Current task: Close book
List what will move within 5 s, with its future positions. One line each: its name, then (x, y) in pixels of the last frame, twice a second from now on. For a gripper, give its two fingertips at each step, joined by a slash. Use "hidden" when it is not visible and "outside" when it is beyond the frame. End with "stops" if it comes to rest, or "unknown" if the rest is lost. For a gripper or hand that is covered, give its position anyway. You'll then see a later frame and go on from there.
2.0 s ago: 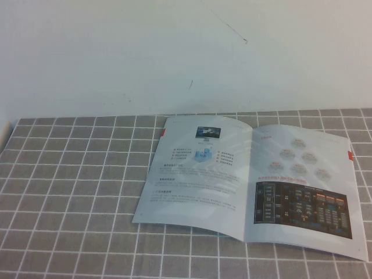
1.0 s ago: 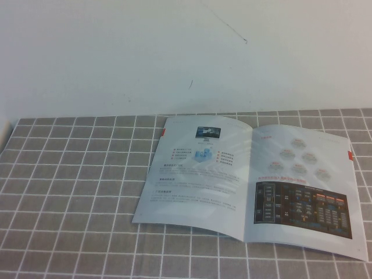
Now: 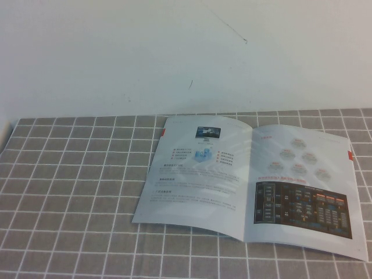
white printed booklet: (249, 183) (249, 183) (249, 183) (249, 183) (249, 183) (249, 183) (249, 183) (249, 183) (258, 184) (274, 185) (292, 187)
left gripper: outside outside outside outside (109, 140)/(109, 151) (160, 151)/(158, 160) (169, 150)/(167, 158) (168, 154)/(166, 162) (176, 157)/(175, 165) (192, 161)/(190, 169) (208, 166)/(206, 175)
right gripper: outside outside outside outside outside (337, 171)/(340, 180) (318, 181)/(321, 189) (316, 189)/(319, 197) (317, 187)/(319, 195) (317, 184)/(320, 192) (315, 183)/(318, 192)

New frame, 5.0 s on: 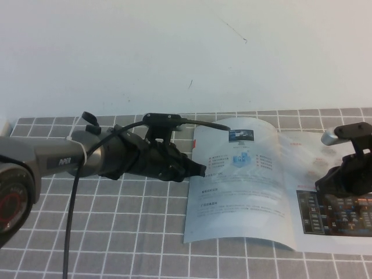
white printed booklet: (292, 187) (289, 186) (286, 185) (286, 186) (288, 186) (297, 185) (311, 183) (324, 179) (331, 185) (332, 191) (332, 191)
left gripper: (206, 167)/(205, 176) (233, 151)/(231, 160) (220, 142)/(218, 151) (201, 151)/(199, 160) (187, 149)/(186, 158) (205, 154)/(205, 163) (236, 150)/(236, 159) (277, 129)/(275, 139) (270, 93)/(265, 110) (208, 93)/(203, 131) (133, 137)/(134, 201)
right gripper: (315, 183)/(318, 192) (312, 180)/(314, 189) (315, 177)/(318, 186) (347, 165)/(351, 175) (346, 177)/(351, 190) (346, 176)/(351, 190) (347, 176)/(351, 189) (347, 176)/(352, 189) (353, 178)/(358, 190) outside outside

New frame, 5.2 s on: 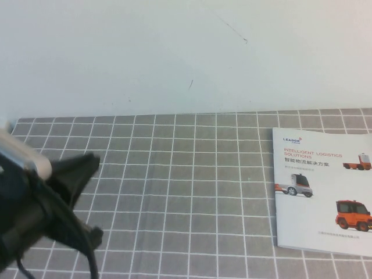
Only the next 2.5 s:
left gripper: (98, 158)/(102, 234) (97, 178)/(100, 253) (96, 199)/(97, 271) outside outside outside

